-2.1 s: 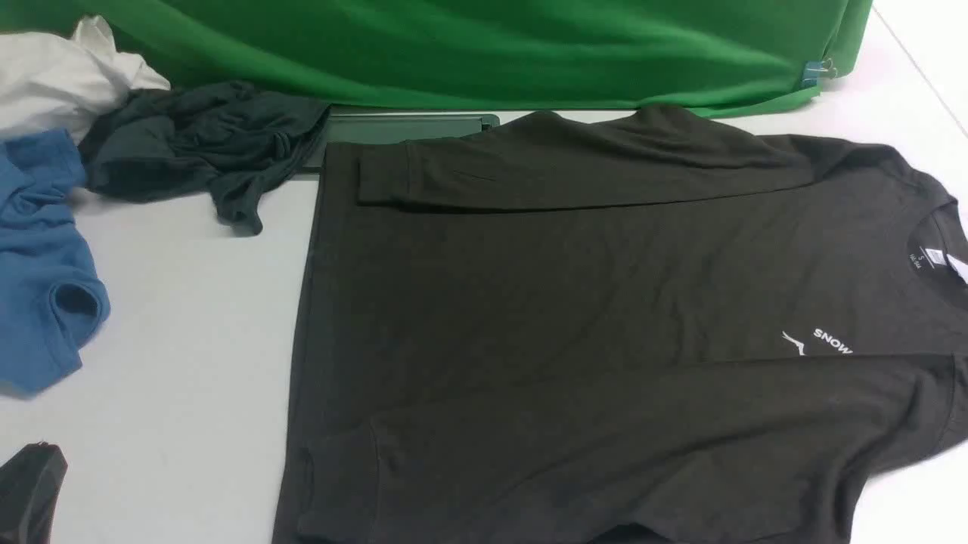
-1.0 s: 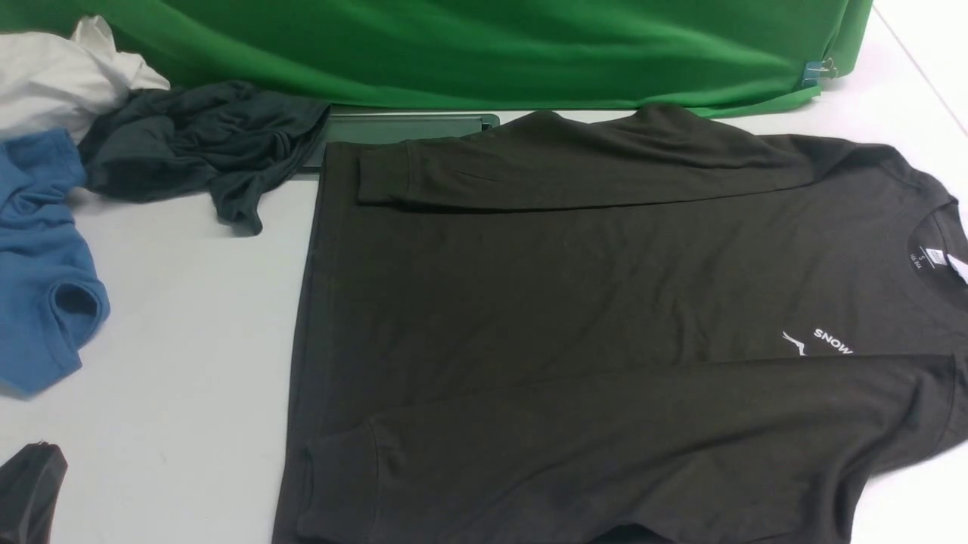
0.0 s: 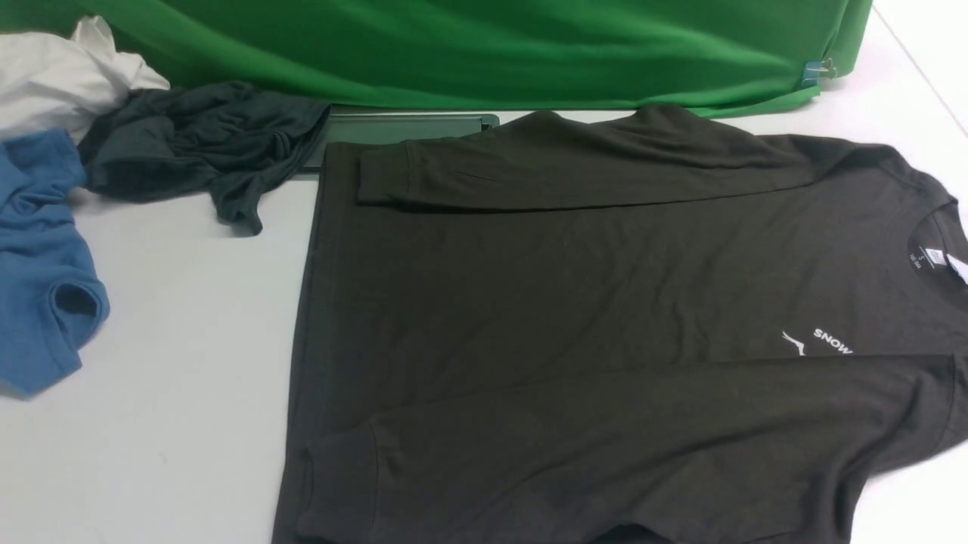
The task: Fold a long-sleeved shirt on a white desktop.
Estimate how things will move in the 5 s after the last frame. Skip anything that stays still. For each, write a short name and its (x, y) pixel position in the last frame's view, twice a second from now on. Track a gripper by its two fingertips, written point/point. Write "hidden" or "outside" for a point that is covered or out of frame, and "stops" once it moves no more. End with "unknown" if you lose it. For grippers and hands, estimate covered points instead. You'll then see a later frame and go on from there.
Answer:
robot's left gripper: outside (279, 437)/(281, 438) (359, 413)/(361, 415) (360, 455)/(362, 457) (402, 483)/(403, 485) (353, 452)/(372, 479) (323, 412)/(347, 436) (330, 438)/(350, 460) (344, 445)/(347, 448) (353, 364)/(355, 366) (338, 389)/(341, 391)
robot's right gripper: outside outside outside outside outside outside outside outside outside (925, 387)/(949, 355) (730, 384)/(757, 335)

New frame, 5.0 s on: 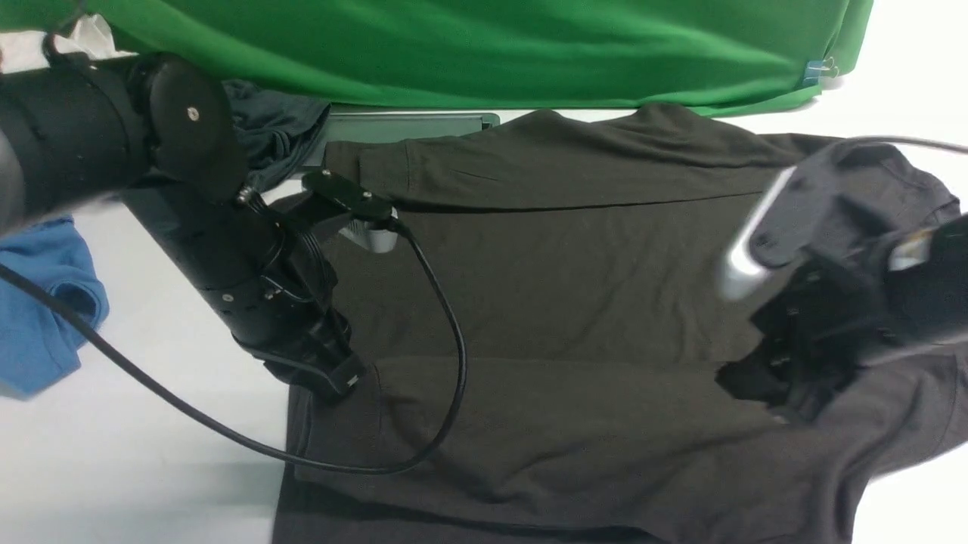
robot's left gripper: (338, 389)/(341, 391) (337, 377)/(340, 379) (338, 375)/(340, 378) (327, 342)/(330, 345) (332, 270)/(335, 272) (326, 255)/(347, 278) (365, 230)/(367, 233) (388, 179)/(402, 216) (406, 176)/(410, 192) (395, 183)/(397, 186) (408, 170)/(409, 174)
robot's right gripper: (730, 384)/(757, 335) (663, 380)/(674, 333) (657, 384)/(659, 367) (659, 330)/(660, 329) (652, 288)/(653, 286) (664, 285)/(695, 248) (830, 291)/(862, 263) (896, 269)/(935, 237) (898, 295)/(936, 264) (830, 245)/(865, 217) (655, 244)/(690, 191)

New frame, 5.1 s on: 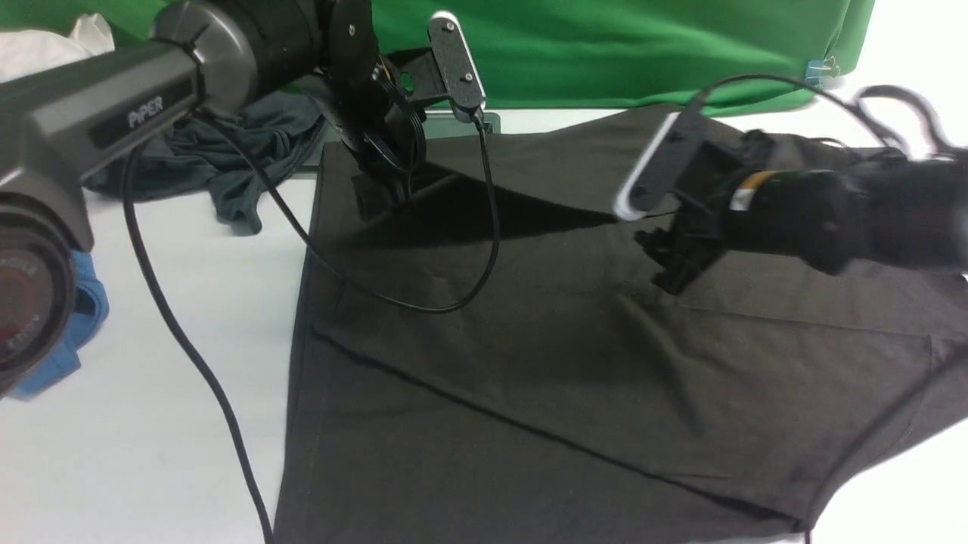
dark long-sleeved shirt: (608, 331) (608, 332) (607, 334) (606, 335) (605, 335) (605, 335) (604, 337) (599, 346) (593, 354) stops
robot's left gripper: (407, 167)/(408, 171) (398, 136)/(400, 140) (387, 166)/(389, 170) (364, 255)/(365, 260) (370, 319)/(378, 353) (328, 461)/(332, 499) (313, 530)/outside (307, 534)/outside (269, 519)/(270, 527) (232, 508)/(234, 516) (231, 509)/(233, 517)
robot's right gripper: (641, 241)/(673, 189) (619, 232)/(646, 182) (624, 214)/(626, 210) (640, 251)/(641, 249) (652, 295)/(668, 247) (772, 287)/(790, 269) (848, 347)/(872, 327) (849, 352)/(874, 330) (843, 368)/(868, 346) (837, 520)/(843, 432) (867, 523)/(857, 445)

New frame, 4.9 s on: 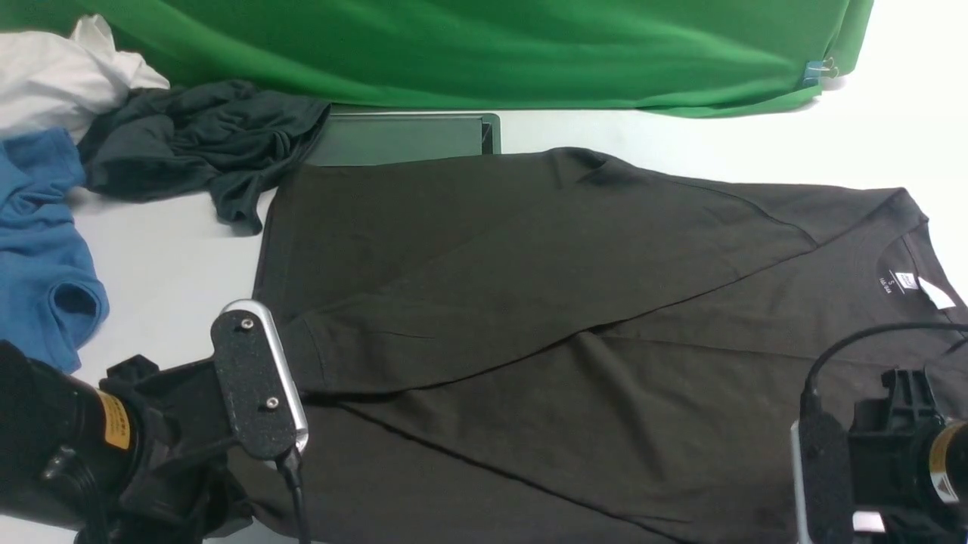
dark long-sleeved shirt: (590, 360) (590, 370) (592, 378) (591, 349) (578, 310) (575, 279) (575, 269) (574, 267) (569, 256) (560, 244) (556, 247)
robot's left gripper: (232, 508)/(234, 516) (227, 515)/(229, 523) (230, 519)/(233, 528) (255, 410)/(261, 415) (265, 243)/(270, 245) (266, 217)/(271, 219) (278, 193)/(294, 200) (316, 164)/(326, 168) (398, 326)/(399, 327) (396, 322)/(397, 323) (384, 293)/(386, 294)
robot's right gripper: (866, 531)/(855, 450) (858, 492)/(852, 469) (912, 533)/(911, 528) (853, 356)/(855, 351) (795, 268)/(796, 265) (767, 217)/(769, 214) (726, 213)/(763, 183) (651, 279)/(653, 277) (616, 251)/(618, 250) (624, 118)/(629, 116) (802, 106)/(817, 102)

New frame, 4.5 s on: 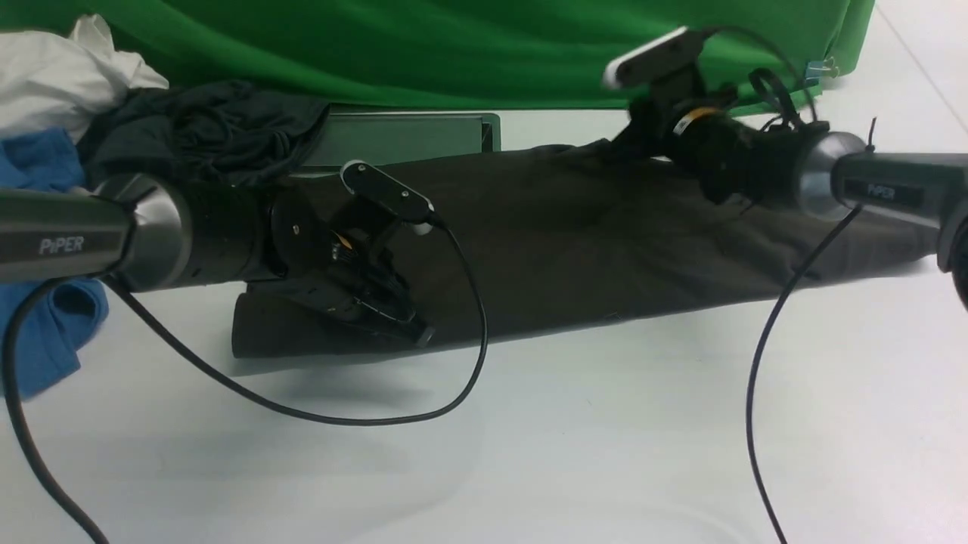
dark long-sleeved shirt: (560, 243) (556, 247) (554, 249) (546, 258) (535, 270) (535, 270) (535, 270) (535, 270) (538, 270) (551, 268) (556, 264)
robot's left gripper: (396, 322)/(397, 323) (383, 294)/(384, 295) (363, 333)/(364, 334) (336, 336)/(338, 337) (325, 277)/(326, 279) (423, 133)/(425, 136) (365, 236)/(367, 239) stops
robot's right gripper: (629, 107)/(634, 105) (821, 111)/(838, 108) (844, 196)/(890, 194) (834, 269)/(866, 271) (844, 252)/(891, 254) (823, 287)/(861, 285) (829, 295)/(864, 295) (831, 283)/(866, 284) (838, 296)/(852, 295) (862, 253)/(865, 252) (870, 218)/(876, 217)

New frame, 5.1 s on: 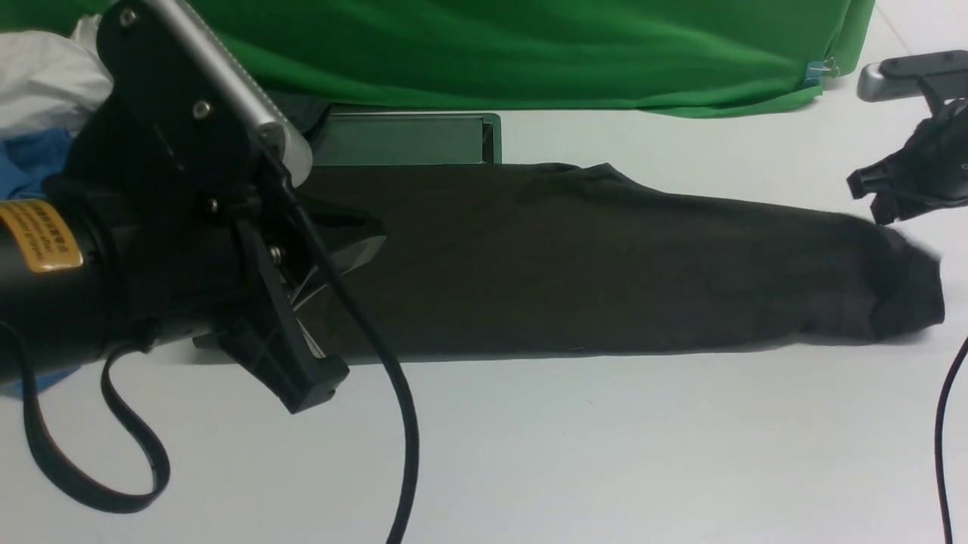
dark long-sleeved shirt: (557, 263) (557, 263) (580, 264) (638, 266) (675, 267) (625, 262) (576, 258) (561, 265) (557, 272) stops
robot's left gripper: (365, 233)/(367, 236) (364, 248)/(366, 250) (364, 248)/(366, 251) (283, 179)/(286, 182) (260, 180)/(263, 183) (267, 198)/(270, 200) (267, 195)/(269, 197) (267, 194)/(269, 197) (269, 212)/(272, 214) (448, 205)/(450, 206) (419, 304)/(420, 305)
robot's right gripper: (874, 218)/(891, 216) (875, 256)/(946, 262) (861, 278)/(904, 284) outside (888, 84)/(896, 86) (613, 71)/(620, 73) (507, 120)/(512, 120) (462, 156)/(474, 157) (436, 98)/(474, 105) (648, 233)/(649, 233) (685, 296)/(686, 296)

